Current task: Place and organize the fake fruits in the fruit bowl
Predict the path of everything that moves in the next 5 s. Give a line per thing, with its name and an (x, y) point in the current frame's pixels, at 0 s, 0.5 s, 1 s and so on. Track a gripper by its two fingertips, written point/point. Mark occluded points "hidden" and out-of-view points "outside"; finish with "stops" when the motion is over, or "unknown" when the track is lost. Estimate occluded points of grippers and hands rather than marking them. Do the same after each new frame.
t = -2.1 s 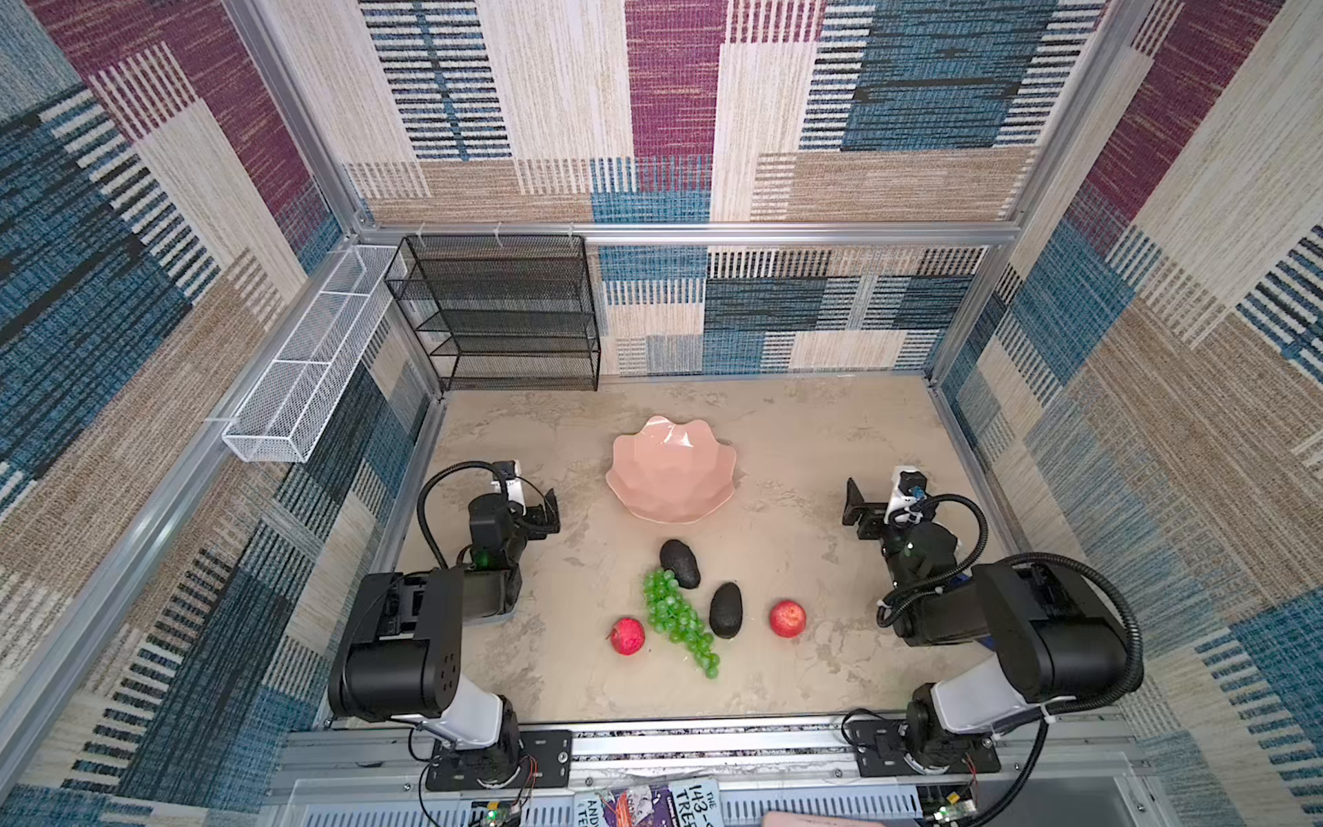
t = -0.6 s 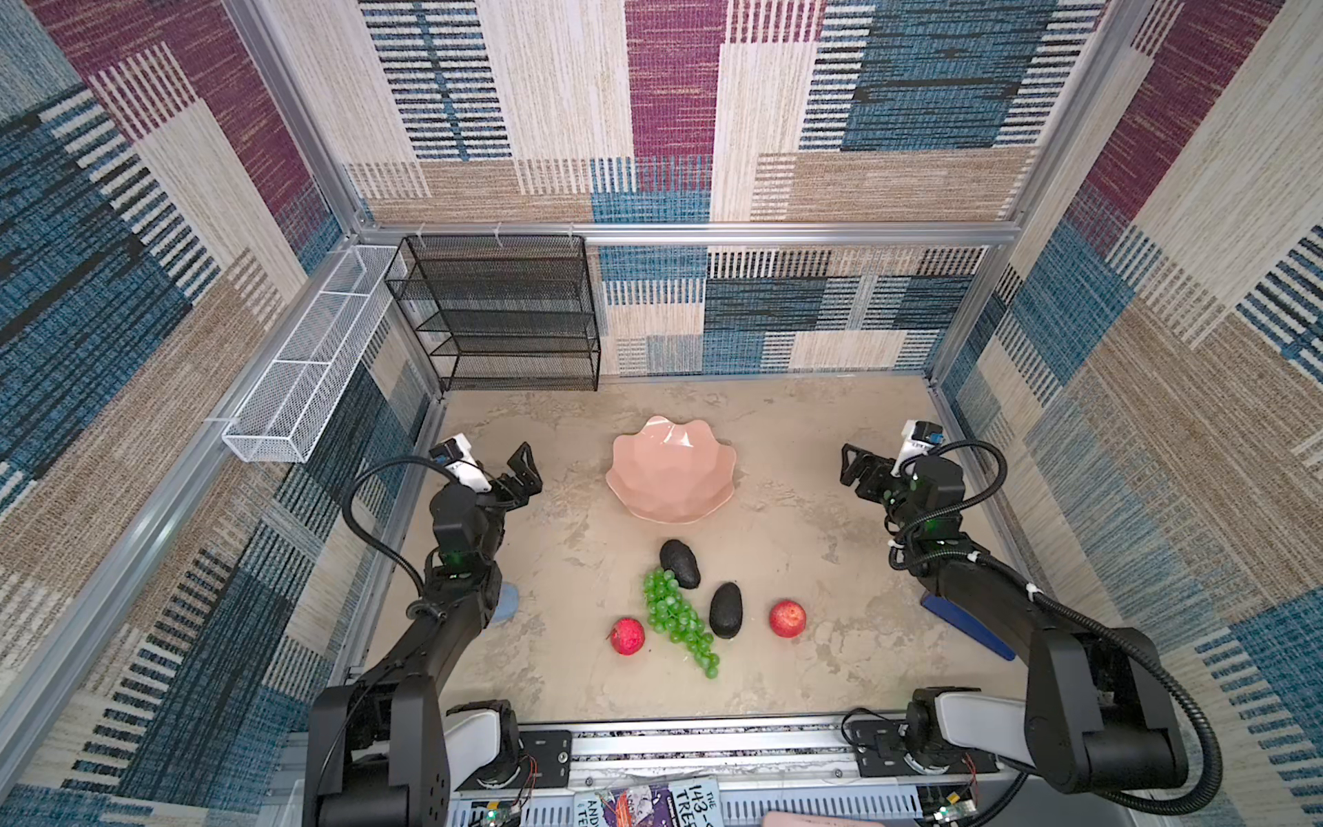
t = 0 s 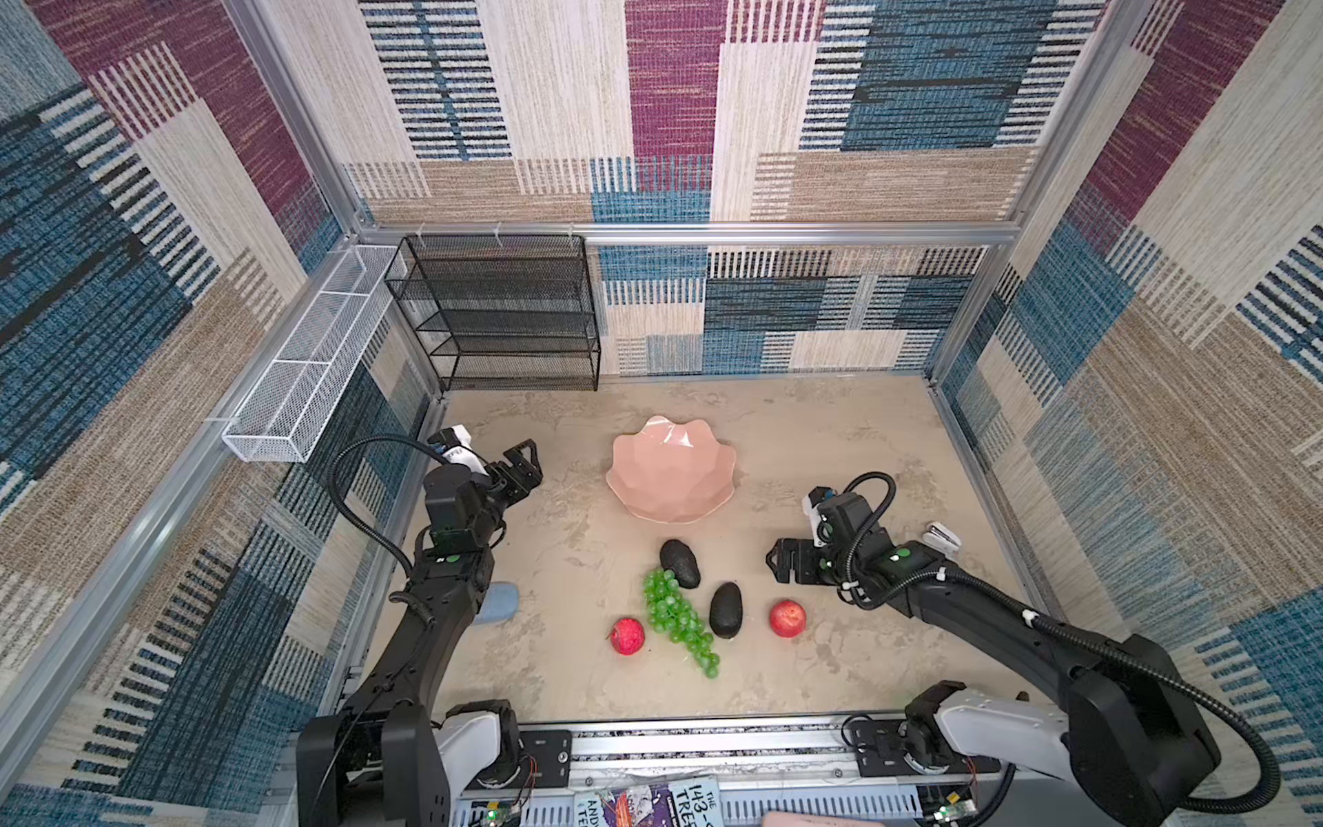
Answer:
orange-red apple: (788, 618) (788, 618) hidden hidden hidden hidden (674, 463) stops
bright red round fruit: (626, 635) (626, 635) (626, 635) (626, 635) (626, 635) (626, 635) (627, 636) (627, 632) (618, 596) hidden hidden
robot's left gripper: (497, 464)/(532, 443) (502, 466)/(536, 444) (503, 473)/(536, 450) (511, 495)/(542, 469) (536, 544)/(567, 519) (586, 585)/(621, 568) (606, 615)/(645, 604) (611, 642)/(646, 636) (603, 600)/(632, 598) (626, 484)/(655, 486) (645, 480)/(672, 483)
robot's right gripper: (766, 560)/(813, 562) (765, 611)/(812, 615) (769, 596)/(797, 599) (678, 466)/(705, 460) (664, 459)/(687, 449) (659, 469)/(684, 458) (678, 413)/(725, 401) (702, 445)/(749, 437) (708, 448)/(756, 442) (730, 467)/(779, 462) (743, 484)/(793, 481)

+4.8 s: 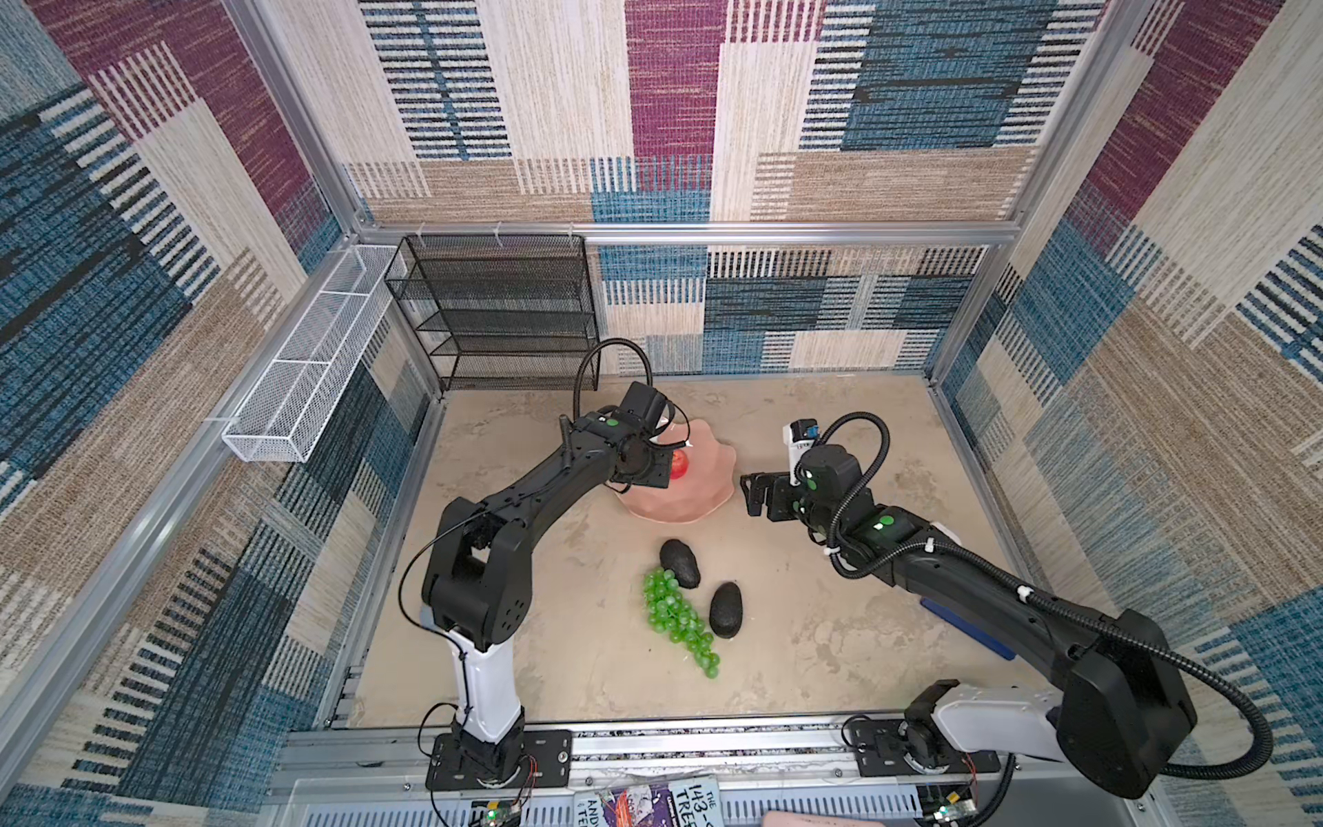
dark avocado: (726, 610) (726, 610) (726, 610) (726, 610) (722, 550) (707, 465) (690, 478) stops
dark avocado: (680, 562) (680, 562) (680, 562) (680, 562) (680, 562) (680, 562) (680, 562) (680, 562) (680, 562) (680, 562) (707, 562)
robot's left gripper: (642, 472)/(668, 475) (648, 484)/(677, 487) (641, 473)/(678, 477) (573, 468)/(621, 465) (526, 527)/(575, 515) (524, 544)/(573, 530) stops
robot's right gripper: (742, 480)/(792, 477) (743, 496)/(793, 492) (714, 565)/(760, 557) (708, 618)/(745, 615) (711, 551)/(739, 549) (693, 469)/(719, 466) (678, 483)/(702, 481) (679, 472)/(710, 471) (674, 556)/(706, 547) (663, 557)/(695, 551) (691, 557)/(717, 555)

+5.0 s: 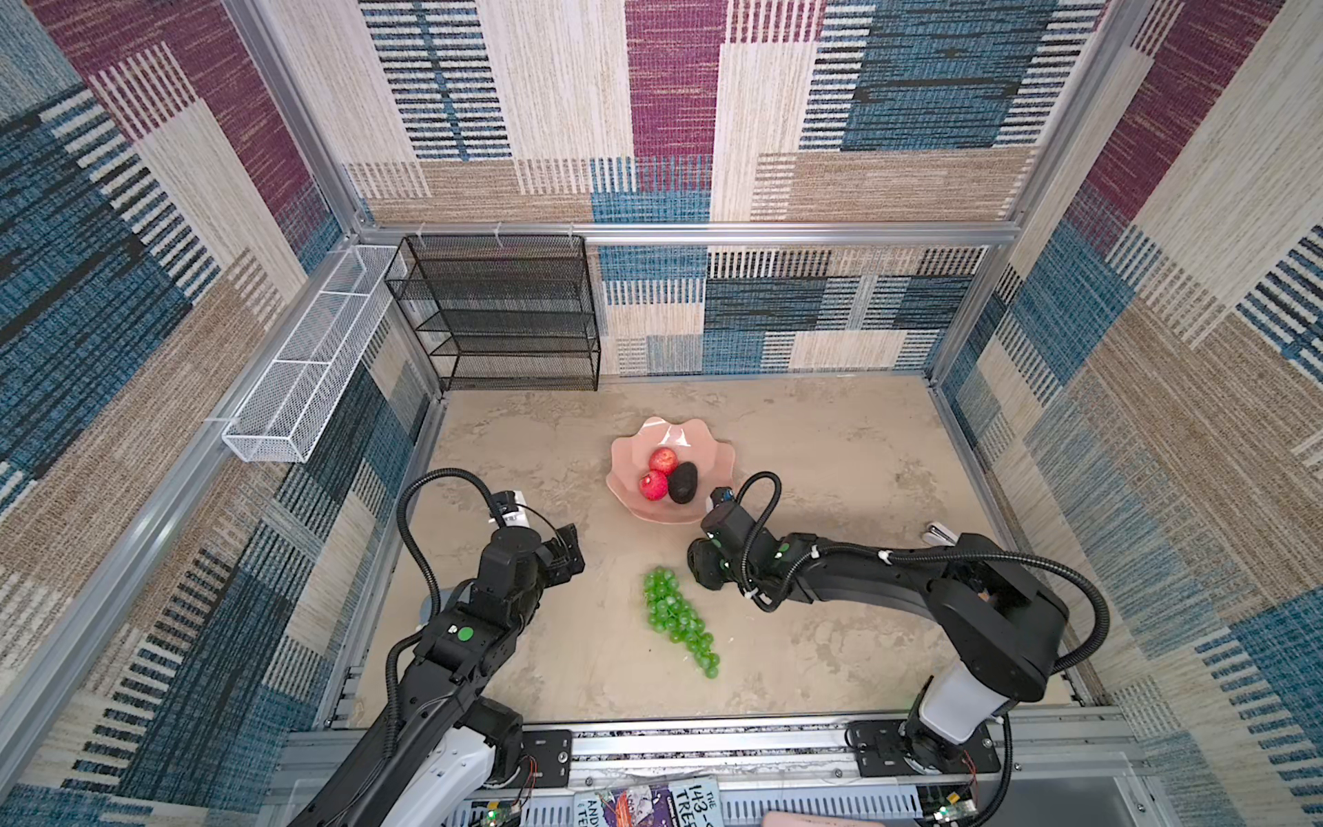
dark avocado: (707, 562) (704, 510) (678, 489) (663, 498) stops
green grape bunch: (680, 620) (680, 620) (680, 620) (680, 620) (680, 620) (680, 620) (680, 620) (678, 618) (696, 554) (705, 473) (707, 464)
robot's left gripper: (524, 542)/(573, 528) (524, 543)/(573, 528) (521, 541)/(570, 526) (520, 541)/(569, 526) (520, 540)/(569, 525) (521, 536)/(570, 520) (551, 524)/(597, 520) (565, 520)/(608, 523) (572, 517)/(614, 522) (589, 511)/(628, 522) (593, 512)/(630, 523)
robot's right gripper: (691, 557)/(718, 555) (701, 495)/(729, 488) (662, 483)/(680, 462) (651, 503)/(664, 480) (643, 496)/(669, 459) (671, 609)/(702, 564) (656, 627)/(689, 585) (650, 618)/(673, 595) (675, 553)/(696, 541) (692, 446)/(714, 441) (689, 450)/(711, 447)

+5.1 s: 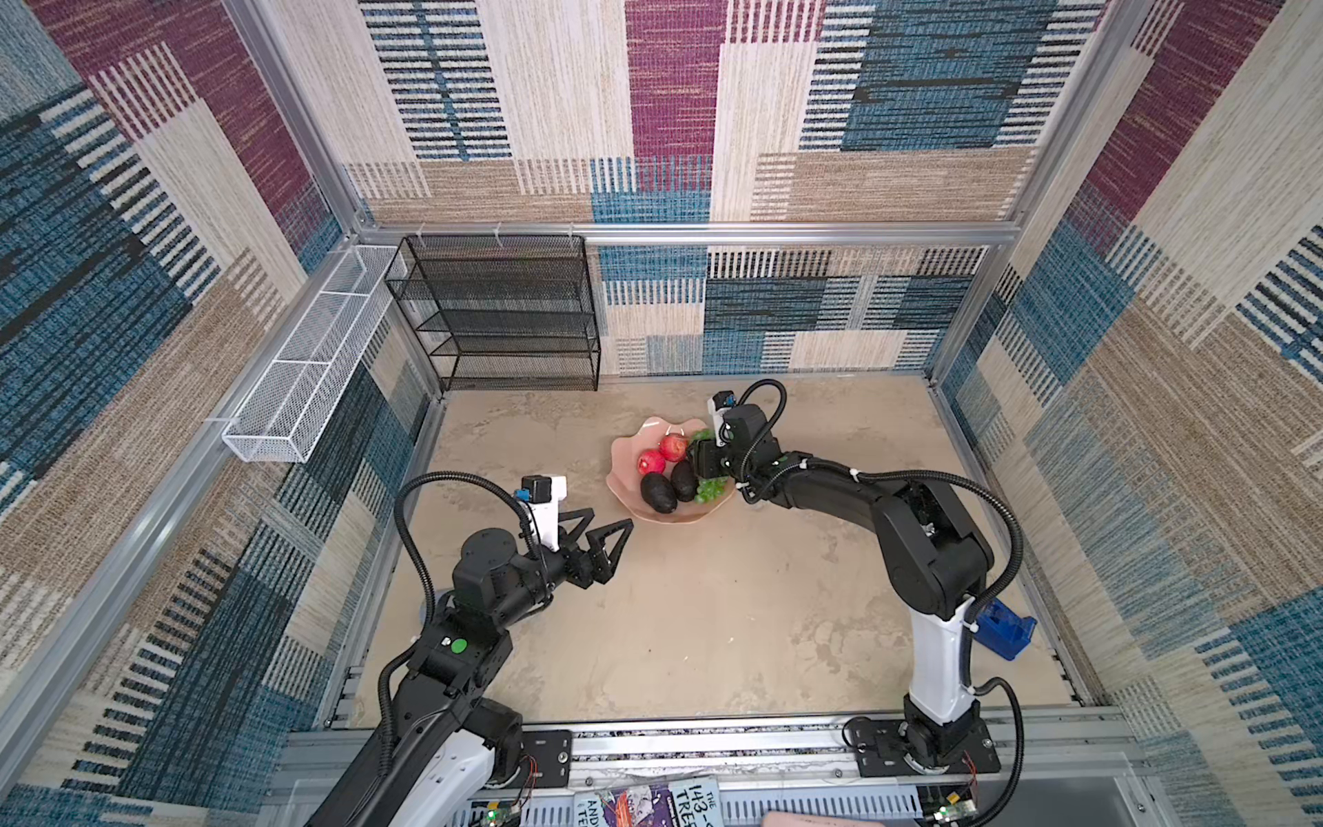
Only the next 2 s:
robot's left gripper: (593, 511)/(630, 523) (562, 503)/(610, 504) (487, 525)/(544, 517) (487, 503)/(541, 496) (483, 501)/(535, 493)
robot's right gripper: (687, 449)/(715, 446) (699, 420)/(745, 413) (846, 471)/(903, 480) (857, 492)/(913, 497) (848, 482)/(902, 481)

